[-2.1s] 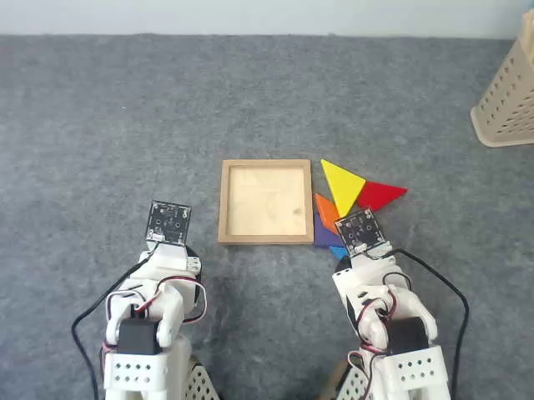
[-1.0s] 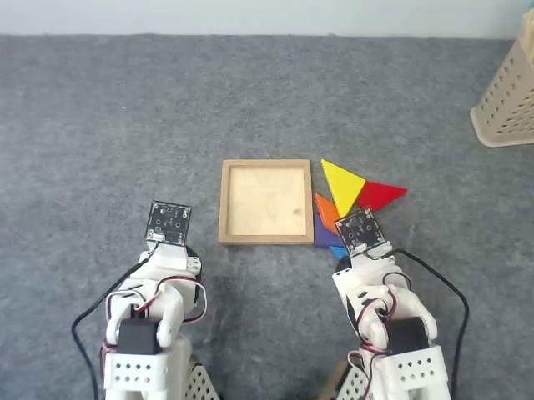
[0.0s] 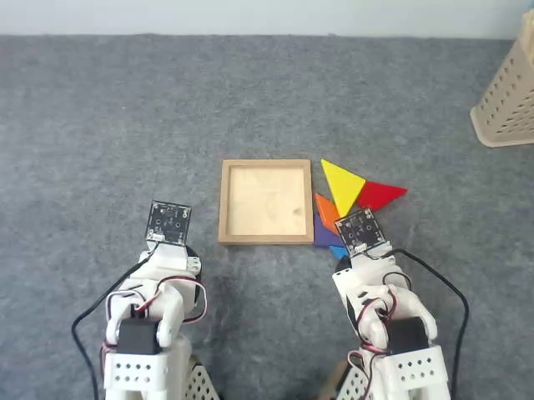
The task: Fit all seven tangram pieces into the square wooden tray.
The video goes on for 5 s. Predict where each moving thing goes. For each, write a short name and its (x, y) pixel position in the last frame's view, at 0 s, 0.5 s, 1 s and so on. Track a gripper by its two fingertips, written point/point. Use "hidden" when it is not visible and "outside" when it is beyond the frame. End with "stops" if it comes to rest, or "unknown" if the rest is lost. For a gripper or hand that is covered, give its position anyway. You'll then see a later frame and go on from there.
right gripper: (352, 267)/(360, 263) (352, 267)/(360, 263) (352, 267)/(360, 263) (352, 267)/(360, 263) (352, 267)/(360, 263) (353, 262)/(361, 258) (359, 241)/(370, 233) (365, 220)/(379, 208) (369, 203)/(385, 188) (365, 205)/(385, 185) (377, 204)/(397, 185)

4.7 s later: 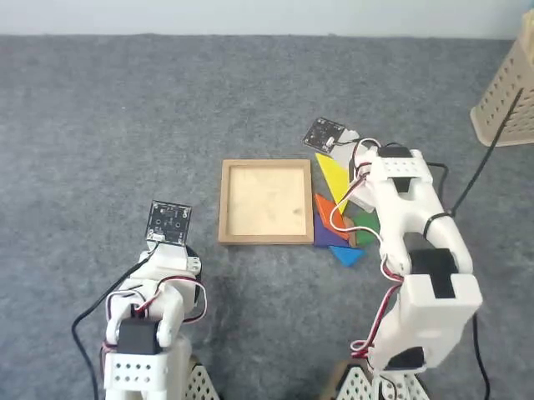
large red triangle: hidden (380, 193) (391, 203) hidden hidden hidden hidden (397, 224) hidden hidden hidden
green square: (367, 228) (367, 228) (367, 228) (367, 229) (367, 225) (365, 209) stops
right gripper: (364, 205)/(383, 184) (386, 204)/(406, 185) (410, 238)/(426, 213) (396, 234)/(408, 207) (385, 226)/(395, 199) (387, 207)/(399, 185) (391, 198)/(408, 184) (395, 190)/(417, 183) (385, 220)/(406, 205) (380, 238)/(399, 217) (380, 237)/(399, 216)

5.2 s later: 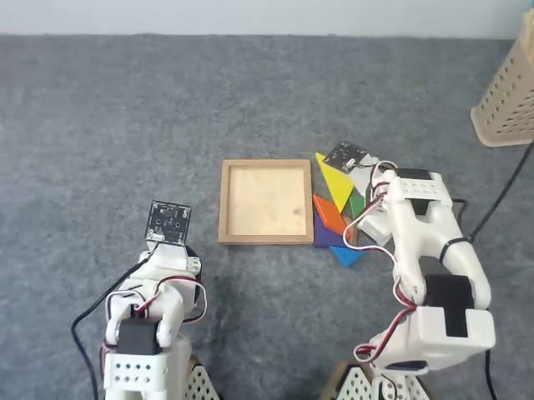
right gripper: (380, 235)/(400, 215) (389, 232)/(408, 213) (392, 235)/(410, 216) (389, 231)/(406, 214) (384, 226)/(401, 211) (365, 212)/(383, 199) (361, 180)/(379, 168) (362, 188)/(380, 178) (366, 223)/(382, 216) (371, 258)/(385, 253) (376, 255)/(390, 252)

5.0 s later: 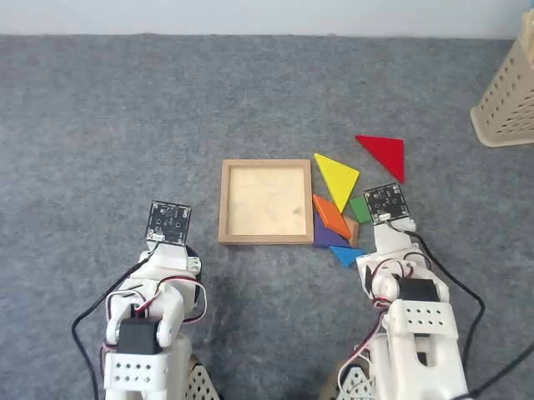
large red triangle: (387, 153) (387, 153) (387, 153) (387, 153) (389, 163) (392, 179) (395, 195) (398, 210) (399, 216) (400, 216) (408, 222)
right gripper: (376, 255)/(390, 252) (395, 237)/(410, 230) (396, 170)/(415, 159) (388, 147)/(411, 141) (387, 147)/(410, 142) (386, 164)/(408, 156) (384, 182)/(404, 170) (381, 200)/(400, 184) (380, 206)/(398, 188) (380, 204)/(399, 186) (395, 209)/(413, 192)

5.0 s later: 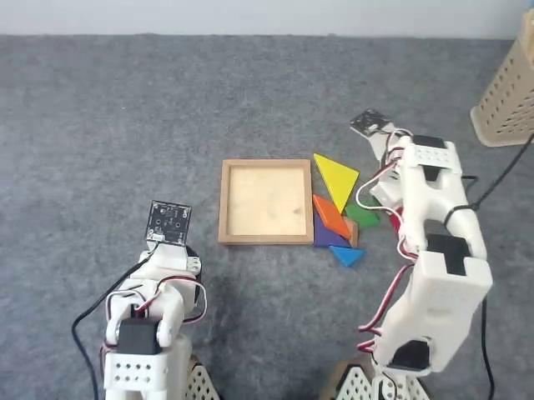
large red triangle: (408, 222) (416, 229) (416, 229) (416, 229) (416, 229) (416, 229) (411, 234) (406, 240) (403, 250) stops
right gripper: (395, 209)/(413, 192) (418, 214)/(438, 201) (437, 213)/(458, 209) (416, 223)/(439, 218) (410, 228)/(434, 223) (411, 231)/(435, 225) (406, 236)/(429, 229) (399, 243)/(421, 233) (397, 250)/(419, 240) (397, 253)/(418, 244) (395, 255)/(418, 247)

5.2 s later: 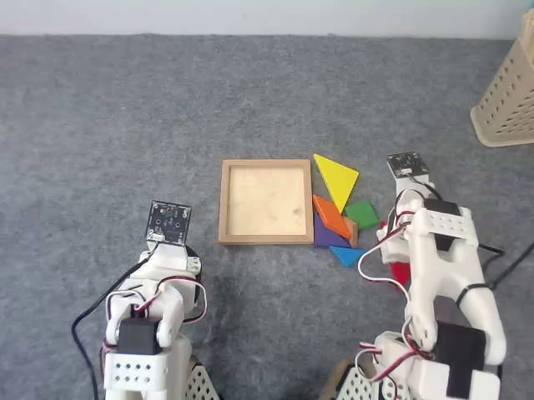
large red triangle: (404, 253) (405, 253) (406, 253) (404, 252) (403, 251) (401, 249) (400, 246) (399, 242) (397, 238) (395, 234) (394, 233)
right gripper: (395, 256)/(418, 249) (396, 254)/(419, 250) (393, 255)/(417, 249) (391, 257)/(415, 250) (390, 259)/(414, 253) (390, 261)/(414, 253) (391, 258)/(412, 245) (392, 255)/(411, 238) (394, 258)/(411, 239) (393, 253)/(411, 235) (382, 233)/(406, 230)

